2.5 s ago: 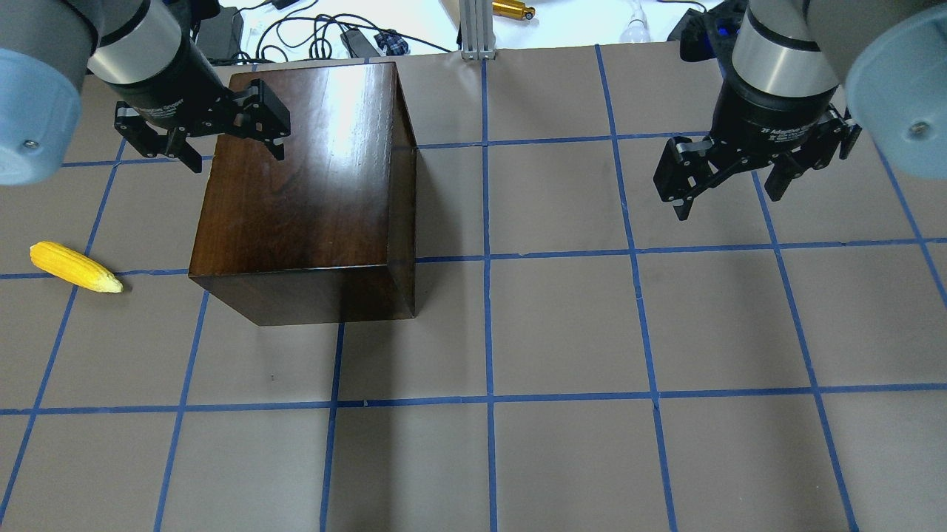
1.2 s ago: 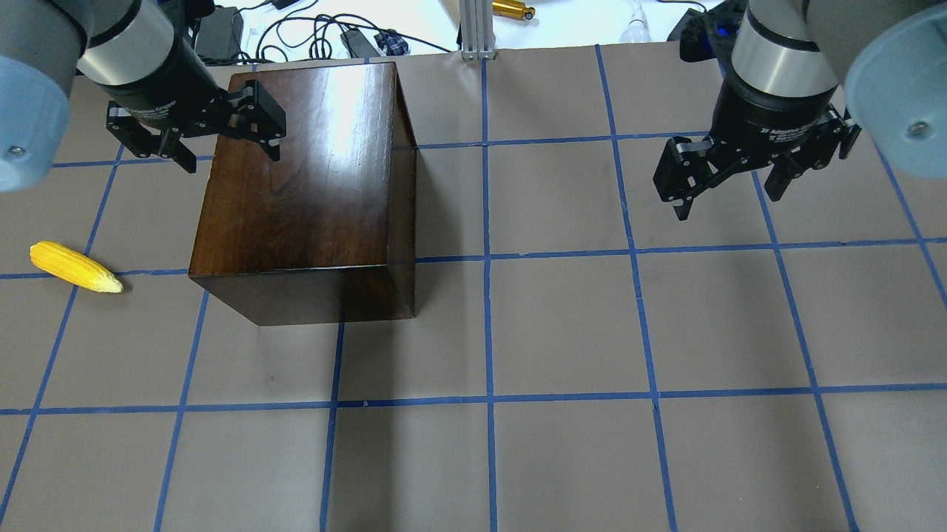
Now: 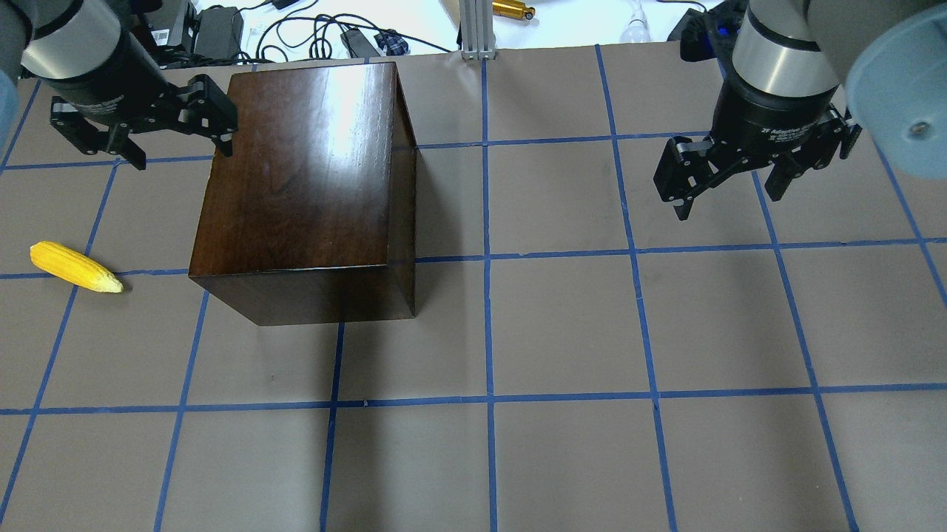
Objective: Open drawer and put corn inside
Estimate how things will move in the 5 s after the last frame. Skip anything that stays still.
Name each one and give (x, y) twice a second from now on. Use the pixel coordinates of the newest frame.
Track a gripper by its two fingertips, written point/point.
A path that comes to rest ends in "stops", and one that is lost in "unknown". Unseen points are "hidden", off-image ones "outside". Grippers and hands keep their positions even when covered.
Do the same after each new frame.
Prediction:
robot's left gripper: (148, 162)/(227, 149) (26, 167)/(105, 157) outside/(35, 188) (23, 201)/(78, 194) (70, 205)/(115, 196) (130, 192)/(165, 177) (169, 185)/(202, 171) (180, 195)/(213, 181) (190, 207)/(222, 193) stops

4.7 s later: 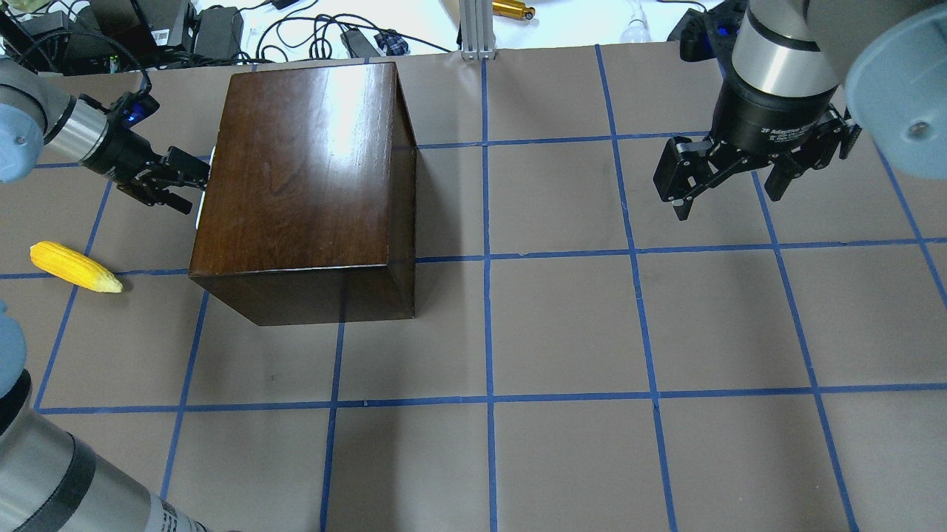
wooden drawer: (283, 194) (276, 194) (270, 194) (260, 194) (242, 195) (227, 196) (210, 197) (202, 198) stops
robot's left gripper: (194, 209)/(225, 195) (190, 204)/(222, 191) (187, 204)/(219, 192) (172, 208)/(204, 195) (153, 215)/(185, 201) (138, 217)/(171, 204) (120, 222)/(154, 208) (109, 222)/(143, 208) (93, 209)/(129, 195) (40, 204)/(87, 192) (0, 217)/(53, 205)

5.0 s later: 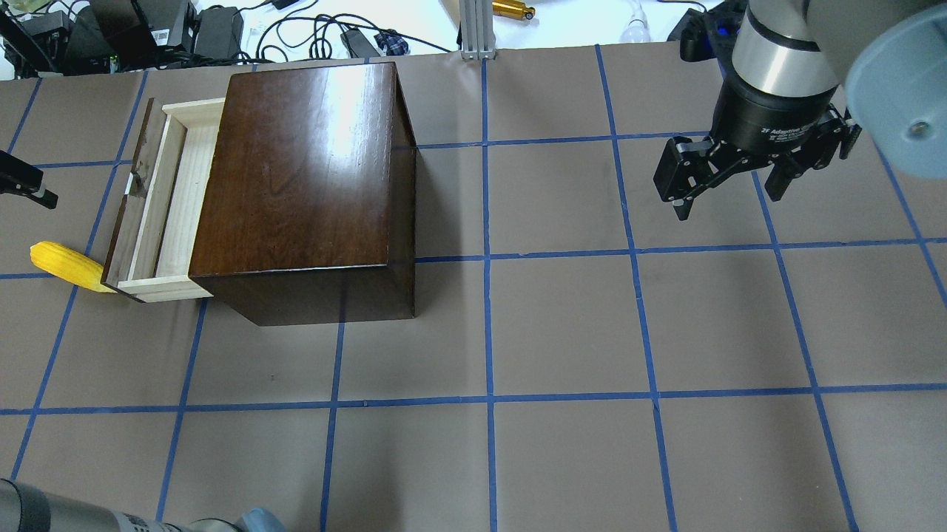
robot's left gripper: (1, 216)/(54, 204) outside/(49, 229) (7, 244)/(61, 237) (20, 257)/(71, 248) (32, 262)/(82, 255) (44, 270)/(92, 262) (53, 273)/(99, 265) (56, 274)/(100, 267) (72, 275)/(93, 272) stops

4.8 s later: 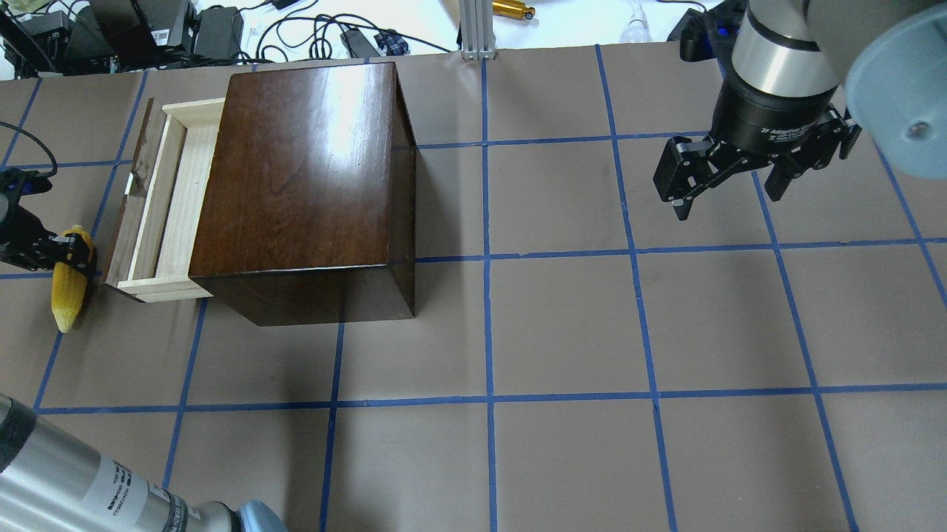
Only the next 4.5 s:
yellow corn cob: (70, 279) (48, 258) (26, 238) (4, 217) (74, 185) (142, 180) (177, 186) (200, 192) stops
robot's left gripper: (75, 274)/(91, 272) (70, 270)/(85, 268) (29, 245)/(46, 242) (5, 215)/(23, 213) (73, 182)/(92, 180) (156, 167)/(175, 165) (152, 171)/(193, 168) (131, 158)/(188, 154) (143, 136)/(210, 128) (208, 136)/(280, 127)

